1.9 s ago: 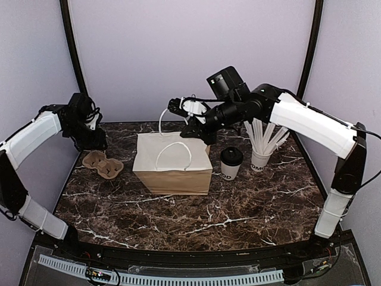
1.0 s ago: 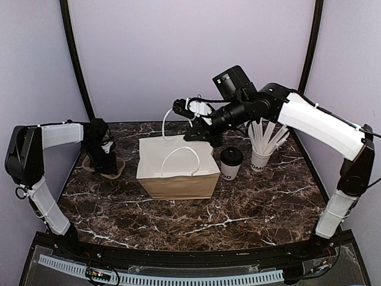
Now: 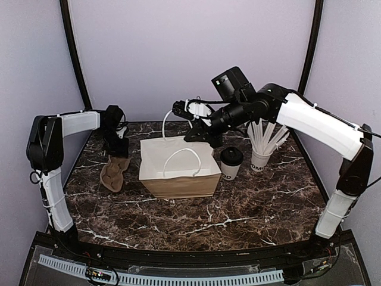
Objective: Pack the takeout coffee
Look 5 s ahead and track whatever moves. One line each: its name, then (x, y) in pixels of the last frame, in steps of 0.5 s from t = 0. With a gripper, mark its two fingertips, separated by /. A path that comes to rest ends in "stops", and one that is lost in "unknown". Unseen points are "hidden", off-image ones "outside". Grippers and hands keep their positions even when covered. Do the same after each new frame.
brown paper bag: (180, 167) (179, 168) (177, 167) (178, 165) (179, 163) (176, 158) (172, 161) (171, 175) (170, 180) stops
cardboard cup carrier: (115, 171) (104, 170) (104, 170) (103, 159) (103, 148) (110, 121) (116, 96) (126, 96) (149, 105) (155, 98) (158, 97)
robot's left gripper: (120, 156)/(128, 157) (107, 158)/(116, 158) (98, 162)/(108, 162) (99, 168)/(109, 168) (101, 169)/(107, 169) (105, 118)/(110, 117) (110, 98)/(112, 101) (119, 94)/(117, 99) (144, 106)/(142, 111) (152, 102)/(152, 107) (151, 97)/(152, 101)
robot's right gripper: (186, 139)/(186, 139) (185, 141)/(185, 141) (183, 140)/(183, 139) (183, 140)/(183, 140) (184, 140)/(184, 139) (184, 130)/(184, 129) (183, 136)/(183, 135) (179, 141)/(179, 141) (182, 149)/(184, 134) (193, 147)/(193, 129) (184, 155)/(182, 145)

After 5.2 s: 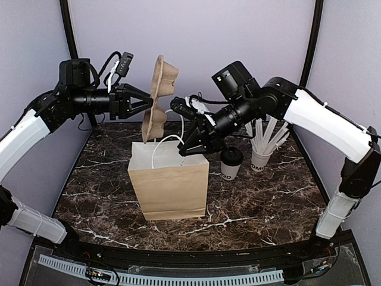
brown paper bag: (170, 179) (170, 180) (170, 180) (170, 187) (169, 191) (168, 194) (165, 196) (162, 200) (160, 203) (166, 202) (164, 202)
cardboard cup carrier: (159, 98) (162, 110) (166, 133) (165, 147) (164, 153) (162, 155) (159, 158) (155, 165) (155, 175) (165, 179) (161, 175)
robot's left gripper: (153, 99)/(154, 103) (158, 112)/(158, 115) (164, 133)/(166, 136) (163, 150)/(165, 154) (160, 149)/(161, 155) (160, 157)/(160, 162) (157, 158)/(157, 164) (156, 159)/(156, 165) (154, 177)/(154, 183) (165, 178)/(166, 185) (162, 173)/(162, 180)
robot's right gripper: (180, 154)/(180, 149) (180, 173)/(178, 167) (181, 173)/(179, 167) (190, 174)/(184, 159) (219, 161)/(210, 142) (217, 176)/(205, 157) (209, 182)/(195, 162) (209, 190)/(194, 171) (217, 190)/(203, 173) (219, 188)/(205, 171) (222, 198)/(206, 182)

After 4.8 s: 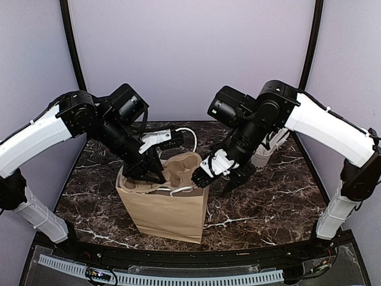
brown paper bag: (164, 201) (164, 202) (167, 204) (169, 205) (171, 203) (175, 195) (177, 175) (175, 164) (167, 164) stops
cardboard cup carrier: (161, 175) (161, 175) (164, 177) (167, 179) (169, 177) (175, 170) (181, 161) (181, 158) (171, 157) (166, 162) (168, 165)
robot's left gripper: (162, 173)/(163, 180) (161, 175)/(161, 183) (165, 179)/(164, 189) (167, 178)/(167, 188) (168, 176)/(167, 186) (176, 168)/(176, 179) (177, 161)/(178, 170) (186, 155)/(186, 165) (164, 152)/(165, 162) (167, 159)/(167, 168) (169, 162)/(168, 171)
robot's right gripper: (221, 196)/(206, 180) (221, 200)/(205, 184) (224, 207)/(208, 194) (220, 140)/(213, 118) (202, 136)/(201, 128) (188, 131)/(188, 130) (180, 114)/(180, 114) (180, 115)/(180, 114) (183, 121)/(183, 121) stops

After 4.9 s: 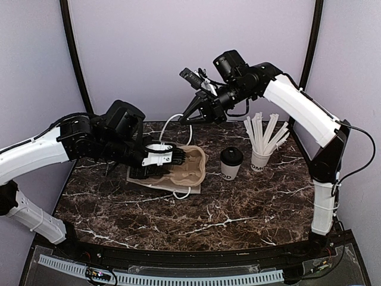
brown paper bag: (165, 166) (165, 156) (165, 157) (164, 157) (163, 156) (163, 153) (159, 155) (156, 151) (160, 143) (163, 139) (165, 137)
cardboard cup carrier: (168, 166) (168, 162) (168, 161) (166, 160) (163, 161) (163, 157) (158, 157) (154, 157) hidden hidden (164, 140)
robot's left gripper: (169, 162)/(168, 171) (167, 158)/(166, 167) (167, 145)/(166, 153) (161, 151)/(159, 160) (157, 156)/(155, 164) (164, 151)/(163, 159) (150, 153)/(149, 162) (146, 152)/(144, 161) (159, 155)/(157, 163) (165, 138)/(164, 146) (158, 140)/(157, 148)
robot's right gripper: (181, 122)/(181, 122) (181, 125)/(181, 125) (178, 124)/(178, 124) (178, 124)/(178, 124) (177, 124)/(177, 124) (176, 126)/(176, 126) (175, 119)/(175, 119) (173, 117)/(174, 117) (166, 119)/(166, 119) (165, 117)/(165, 117) (172, 107)/(172, 107)

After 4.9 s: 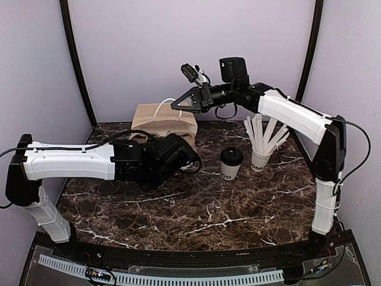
brown paper bag: (164, 135) (174, 149) (175, 151) (174, 149) (171, 149) (169, 148) (167, 148) (167, 148) (167, 147) (164, 152) (171, 170)
cardboard cup carrier: (164, 140) (165, 137) (154, 122) (138, 100) (137, 89) (137, 79) (137, 71) (134, 69) (130, 71) (138, 74) (149, 84)
robot's left gripper: (160, 141)/(159, 149) (152, 132)/(153, 141) (135, 117)/(141, 130) (126, 99)/(136, 112) (136, 97)/(145, 108) (132, 87)/(141, 95) (128, 67)/(137, 73) (128, 69)/(138, 74) (122, 71)/(131, 77) (130, 74)/(139, 79) (144, 79)/(151, 84)
robot's right gripper: (172, 107)/(172, 107) (172, 108)/(172, 108) (174, 109)/(174, 111) (187, 83)/(191, 85) (192, 99)/(198, 99) (184, 106)/(190, 107) (181, 112)/(189, 113) (172, 127)/(181, 127) (165, 117)/(173, 118) (166, 123)/(166, 123) (175, 131)/(175, 130)

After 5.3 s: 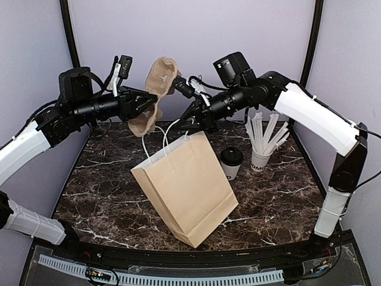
brown paper bag: (184, 187) (168, 169) (165, 167) (163, 167) (161, 169) (163, 169) (161, 145) (173, 166) (173, 161) stops
cardboard cup carrier: (155, 97) (147, 86) hidden hidden hidden hidden (159, 139) (171, 163) (175, 164) (178, 159) (175, 155)
robot's left gripper: (151, 95)/(156, 98) (136, 76)/(143, 77) (145, 88)/(152, 91) (142, 106)/(152, 110) (138, 126)/(149, 132) (148, 135)/(148, 135) (151, 117)/(151, 118) (163, 146)/(163, 147) (162, 138)/(163, 138) (173, 143)/(174, 144) (174, 144)/(175, 145)
robot's right gripper: (176, 127)/(176, 127) (172, 115)/(173, 115) (172, 133)/(172, 132) (172, 137)/(172, 137) (172, 143)/(172, 143) (176, 148)/(175, 141) (213, 108)/(212, 101) (214, 126)/(212, 119) (206, 162)/(206, 155) (207, 160)/(211, 151) (195, 161)/(204, 150)

